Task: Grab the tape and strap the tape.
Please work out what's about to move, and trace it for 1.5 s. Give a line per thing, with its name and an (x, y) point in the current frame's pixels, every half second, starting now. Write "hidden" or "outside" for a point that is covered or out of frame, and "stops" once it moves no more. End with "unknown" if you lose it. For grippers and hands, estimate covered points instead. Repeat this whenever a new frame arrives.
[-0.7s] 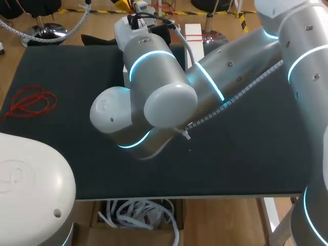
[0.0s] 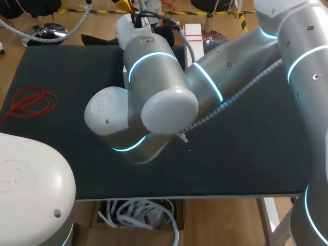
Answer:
robot's left gripper: (129, 5) (129, 5) (129, 5) (124, 11)
robot's right gripper: (143, 5) outside outside outside

